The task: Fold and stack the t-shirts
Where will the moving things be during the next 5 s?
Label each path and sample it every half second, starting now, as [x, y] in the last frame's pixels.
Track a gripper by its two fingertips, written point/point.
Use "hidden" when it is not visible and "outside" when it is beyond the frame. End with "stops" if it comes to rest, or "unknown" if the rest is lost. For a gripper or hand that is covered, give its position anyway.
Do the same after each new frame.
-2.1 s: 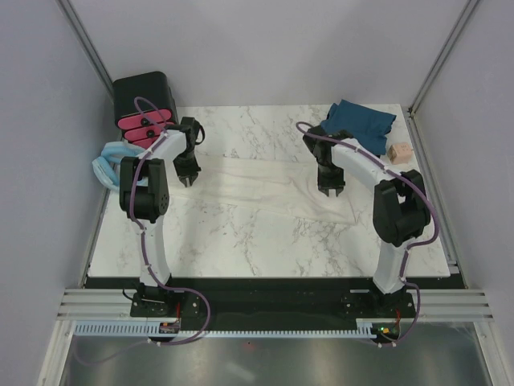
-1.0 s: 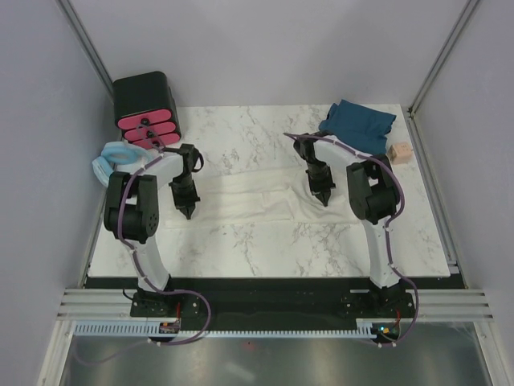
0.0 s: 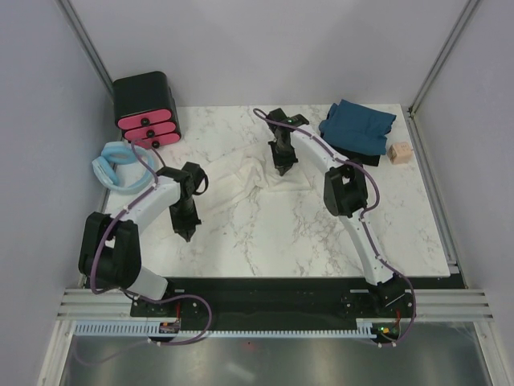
white t-shirt: [230, 187] [228, 185] [227, 184] [221, 185] [228, 189] [242, 194] [255, 196] [258, 196] stops
robot's left gripper: [188, 239]/[188, 239] [191, 215]/[191, 215] [189, 206]/[189, 206] [185, 217]/[185, 217] [198, 231]/[198, 231] [226, 235]/[226, 235] [261, 233]/[261, 233] [264, 236]/[264, 236] [265, 202]/[265, 202] [238, 213]/[238, 213] [240, 234]/[240, 234]
robot's right gripper: [282, 174]/[282, 174] [273, 159]/[286, 158] [278, 159]/[292, 158] [279, 162]/[279, 162] [276, 154]/[276, 154] [280, 146]/[280, 146] [284, 142]/[286, 143] [277, 136]/[287, 138] [278, 120]/[289, 123] [267, 174]/[281, 175] [268, 182]/[282, 181]

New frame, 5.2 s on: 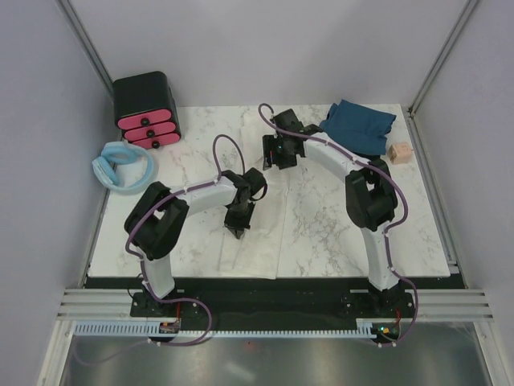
robot's left gripper: [239, 236]/[239, 236] [240, 237]/[240, 237] [245, 241]/[245, 241] [252, 238]/[252, 238] [254, 212]/[255, 212] [231, 231]/[234, 231] [225, 243]/[233, 240] [227, 249]/[238, 246] [231, 260]/[240, 255] [233, 262]/[239, 259] [236, 261]/[236, 261]
robot's right gripper: [265, 169]/[280, 168] [275, 153]/[288, 153] [279, 151]/[279, 151] [273, 143]/[279, 145] [282, 115]/[291, 117] [293, 202]/[305, 203] [296, 238]/[310, 239] [292, 254]/[304, 256] [276, 258]/[287, 260] [265, 265]/[274, 266] [274, 266]/[274, 266]

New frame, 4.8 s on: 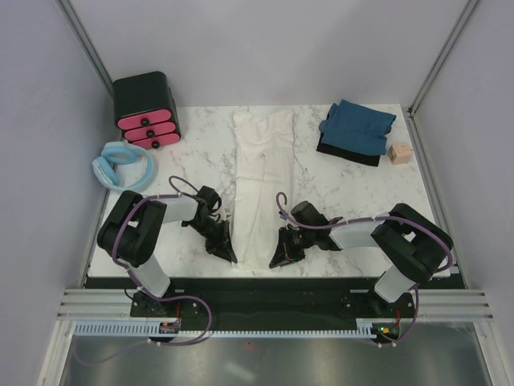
white t-shirt: [262, 189] [263, 185] [263, 169] [263, 159] stops
robot's left gripper: [236, 261]/[236, 261] [240, 246]/[240, 246] [246, 210]/[246, 210] [246, 172]/[246, 172] [246, 160]/[246, 160] [247, 161]/[247, 161] [245, 159]/[249, 158] [237, 139]/[241, 138] [244, 179]/[247, 179] [250, 181]/[252, 180] [258, 191]/[258, 191]
robot's right gripper: [272, 266]/[272, 266] [277, 254]/[277, 254] [271, 212]/[271, 212] [279, 175]/[279, 175] [278, 162]/[278, 162] [279, 164]/[279, 164] [277, 165]/[289, 163] [285, 136]/[296, 135] [280, 187]/[290, 185] [274, 176]/[284, 174] [268, 177]/[277, 175]

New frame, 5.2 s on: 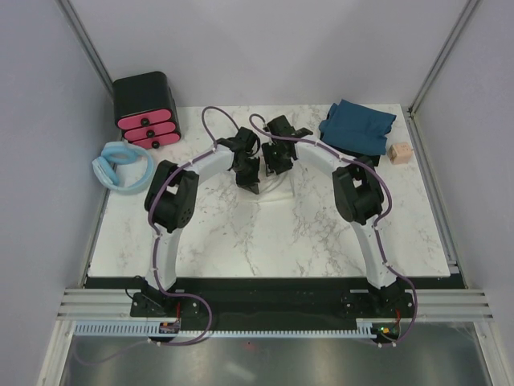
white t-shirt: [263, 156] [263, 156] [263, 156] [264, 156] [265, 157] [266, 158] [266, 160] [267, 171] [269, 194] stops
robot's left gripper: [258, 192]/[258, 192] [259, 193]/[259, 193] [259, 194]/[259, 194] [258, 193]/[259, 193] [255, 193]/[256, 193] [247, 191]/[248, 191] [247, 185]/[247, 185] [247, 201]/[247, 201] [242, 231]/[242, 231] [241, 237]/[241, 237] [221, 228]/[226, 227]
robot's right gripper: [268, 174]/[276, 173] [266, 162]/[275, 161] [270, 139]/[278, 139] [277, 153]/[286, 152] [281, 196]/[288, 194] [285, 195]/[294, 193] [278, 182]/[286, 180] [285, 201]/[285, 201] [291, 237]/[291, 237] [292, 239]/[300, 237] [303, 240]/[319, 239]

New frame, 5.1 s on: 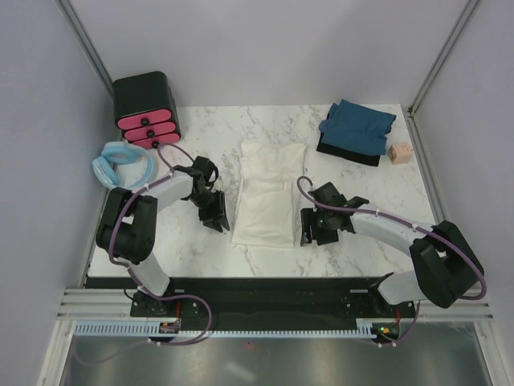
white t-shirt: [268, 195] [268, 195] [268, 195] [268, 195] [270, 194] [272, 184] [274, 173] [275, 165] stops
robot's left gripper: [223, 230]/[228, 228] [229, 237]/[234, 234] [233, 241]/[238, 238] [236, 241]/[236, 241] [236, 232]/[236, 232] [240, 207]/[240, 207] [246, 169]/[246, 169] [255, 145]/[255, 145] [259, 146]/[259, 146] [264, 144]/[264, 144] [263, 142]/[263, 142]
robot's right gripper: [301, 244]/[316, 243] [288, 241]/[302, 241] [274, 234]/[285, 235] [275, 238]/[279, 238] [284, 239]/[284, 239] [283, 220]/[283, 220] [285, 180]/[285, 180] [283, 158]/[283, 158] [290, 153]/[290, 153] [292, 158]/[292, 158] [294, 154]/[302, 155]

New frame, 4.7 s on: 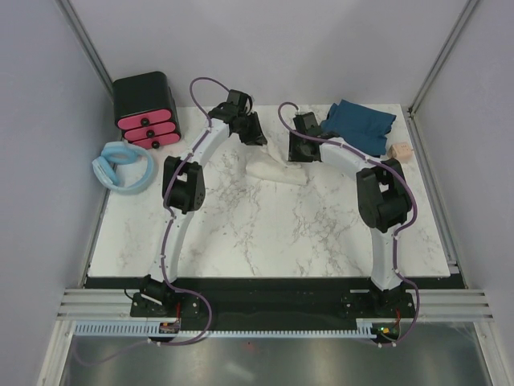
robot's left gripper: [264, 144]/[267, 143] [261, 141]/[261, 141] [261, 137]/[261, 137] [257, 132]/[257, 132] [257, 132]/[257, 132] [251, 153]/[256, 151] [257, 140]/[260, 139] [271, 164]/[273, 163] [267, 173]/[269, 173] [265, 181]/[265, 181] [261, 165]/[263, 165]
robot's right gripper: [291, 159]/[298, 159] [295, 148]/[304, 150] [297, 133]/[306, 136] [289, 137]/[297, 139] [278, 158]/[284, 159] [279, 166]/[286, 166] [279, 150]/[286, 150] [281, 141]/[288, 141] [288, 126]/[297, 126] [295, 150]/[302, 150] [303, 130]/[311, 130]

